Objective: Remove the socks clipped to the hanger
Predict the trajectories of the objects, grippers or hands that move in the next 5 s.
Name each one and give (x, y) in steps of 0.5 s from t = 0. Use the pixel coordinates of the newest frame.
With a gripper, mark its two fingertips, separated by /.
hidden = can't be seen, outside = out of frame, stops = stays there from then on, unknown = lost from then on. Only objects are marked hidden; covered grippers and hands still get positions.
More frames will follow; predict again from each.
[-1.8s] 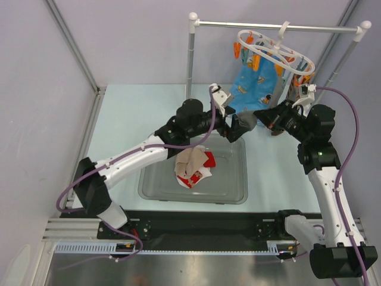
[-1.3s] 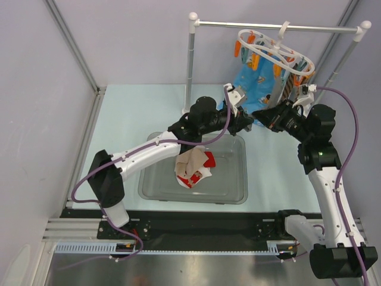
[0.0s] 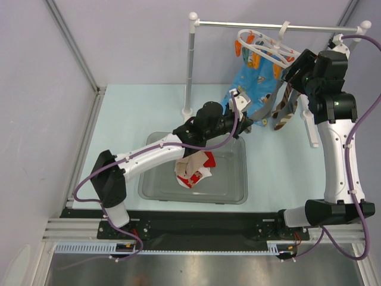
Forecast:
grey sock: (265, 108) (265, 108) (265, 108) (265, 108) (256, 124) (222, 143) (201, 153) (195, 158) stops
robot's left gripper: (253, 122)/(253, 122) (253, 122)/(253, 122) (254, 123)/(254, 123) (254, 123)/(254, 123) (254, 123)/(254, 123) (226, 139)/(226, 139) (186, 149)/(190, 150) (180, 146)/(192, 154) (175, 144)/(187, 155) (179, 146)/(190, 156) (198, 130)/(210, 140)
robot's right gripper: (286, 71)/(300, 80) (281, 69)/(294, 77) (279, 71)/(291, 77) (280, 72)/(288, 76) (282, 74)/(285, 75) (272, 74)/(290, 81) (271, 103)/(293, 112) (275, 114)/(293, 123) (279, 106)/(295, 113) (289, 111)/(289, 111) (274, 110)/(274, 110)

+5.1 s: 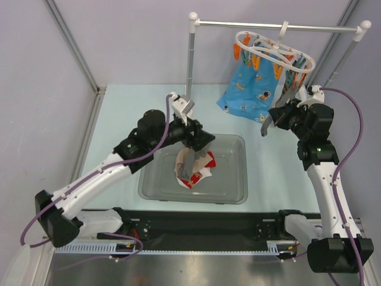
grey sock: (279, 107) (279, 108) (279, 108) (278, 108) (273, 107) (273, 107) (273, 107) (271, 110) (264, 124) (236, 138) (202, 154)
robot's left gripper: (203, 126)/(215, 136) (241, 118)/(253, 131) (259, 124)/(271, 137) (270, 125)/(270, 125) (265, 126)/(265, 126) (263, 127)/(263, 127) (263, 127)/(263, 127) (264, 128)/(264, 128) (264, 128)/(264, 128) (239, 136)/(239, 136) (198, 149)/(198, 149)
robot's right gripper: (271, 110)/(271, 110) (266, 109)/(266, 109) (265, 109)/(265, 109) (265, 109)/(265, 109) (282, 97)/(294, 107) (288, 80)/(301, 88) (288, 73)/(301, 78) (286, 77)/(293, 80) (290, 76)/(292, 76) (284, 80)/(293, 84) (281, 97)/(294, 105)

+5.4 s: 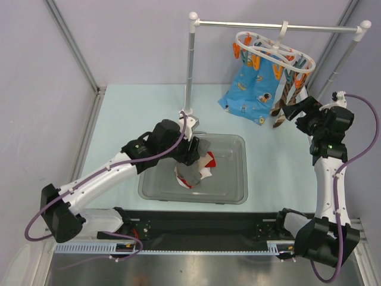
brown striped sock: (289, 104) (290, 104) (290, 104) (288, 106) (282, 109) (275, 109) (270, 106) (263, 110) (248, 103) (247, 104) (255, 111)
brown striped sock: (283, 97) (283, 97) (283, 97) (287, 96) (284, 96) (282, 99) (282, 101) (282, 105) (279, 106) stops
blue patterned cloth: (251, 90) (251, 90) (251, 90) (251, 90) (251, 90) (253, 90) (256, 90) (258, 89) (259, 93) stops
robot's left gripper: (188, 150)/(199, 156) (182, 144)/(193, 154) (181, 142)/(193, 153) (181, 142)/(194, 153) (190, 143)/(202, 155) (222, 116)/(234, 128) (243, 119)/(255, 133) (254, 124)/(254, 124) (235, 112)/(235, 112) (235, 117)/(235, 117) (244, 128)/(244, 128)
robot's right gripper: (285, 107)/(298, 118) (286, 109)/(300, 119) (281, 105)/(294, 111) (289, 105)/(289, 105) (279, 110)/(279, 110) (268, 111)/(268, 111) (259, 104)/(259, 104) (257, 104)/(261, 108) (282, 97)/(287, 102) (292, 90)/(295, 95) (302, 85)/(309, 97)

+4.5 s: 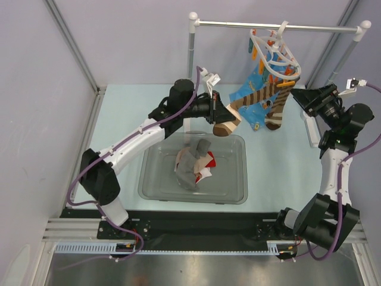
brown striped sock: (247, 104) (255, 111) (261, 113) (265, 117) (254, 114) (243, 106) (239, 104) (238, 109) (243, 115) (245, 117) (236, 131)
robot's left gripper: (235, 118)/(235, 118) (245, 129)/(245, 129) (253, 133)/(253, 133) (256, 139)/(256, 139) (246, 129)/(246, 129) (233, 118)/(233, 118) (227, 116)/(227, 116) (226, 126)/(226, 126) (232, 134)/(232, 134) (234, 138)/(234, 138) (235, 138)/(235, 138)
robot's right gripper: (292, 89)/(296, 95) (301, 86)/(309, 98) (294, 88)/(303, 99) (293, 83)/(302, 90) (292, 85)/(295, 84) (287, 83)/(286, 84) (277, 84)/(278, 81) (274, 86)/(275, 82) (274, 85)/(276, 82) (277, 83)/(278, 81) (277, 81)/(278, 80)

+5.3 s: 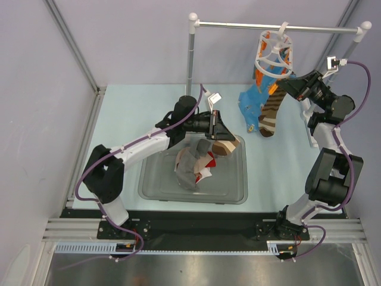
brown striped sock: (226, 146) (206, 156) (189, 163) (185, 165) stops
brown striped sock: (271, 112) (273, 110) (275, 109) (278, 108) (280, 106) (279, 104) (279, 103) (274, 105) (269, 108) (266, 110) (258, 111)
robot's left gripper: (235, 139)/(235, 139) (217, 143)/(218, 143) (186, 167)/(196, 171) (178, 149)/(193, 156) (191, 163)/(202, 168) (195, 160)/(205, 165) (199, 159)/(208, 164) (209, 150)/(219, 156) (233, 128)/(244, 138) (249, 131)/(254, 137) (243, 136)/(243, 136)
robot's right gripper: (278, 81)/(278, 80) (278, 82)/(279, 81) (276, 93)/(278, 94) (284, 103)/(295, 111) (272, 111)/(285, 117) (271, 113)/(278, 115) (269, 109)/(269, 109) (263, 113)/(263, 113) (259, 118)/(259, 118) (258, 118)/(258, 118) (261, 112)/(268, 117)

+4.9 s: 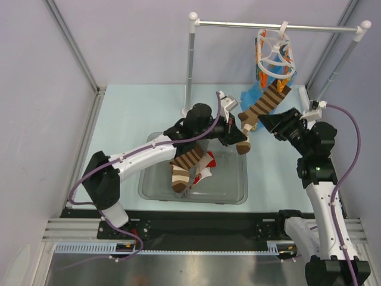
brown striped sock: (260, 113) (251, 107) (247, 107) (246, 110) (245, 113) (245, 116) (246, 117) (246, 120) (235, 144) (214, 155) (199, 154)
robot's left gripper: (246, 137)/(246, 137) (230, 127)/(230, 127) (226, 129)/(226, 129) (226, 133)/(226, 133) (228, 139)/(228, 139) (230, 141)/(230, 141) (232, 143)/(232, 143) (234, 143)/(234, 143) (234, 144)/(234, 144) (220, 142)/(220, 142) (195, 159)/(196, 160)
robot's right gripper: (260, 115)/(265, 119) (287, 94)/(298, 101) (283, 89)/(294, 92) (273, 84)/(283, 85) (270, 82)/(279, 81) (267, 82)/(273, 81) (266, 79)/(272, 79) (266, 76)/(271, 76) (268, 75)/(269, 75) (275, 76)/(277, 76) (276, 83)/(291, 89)

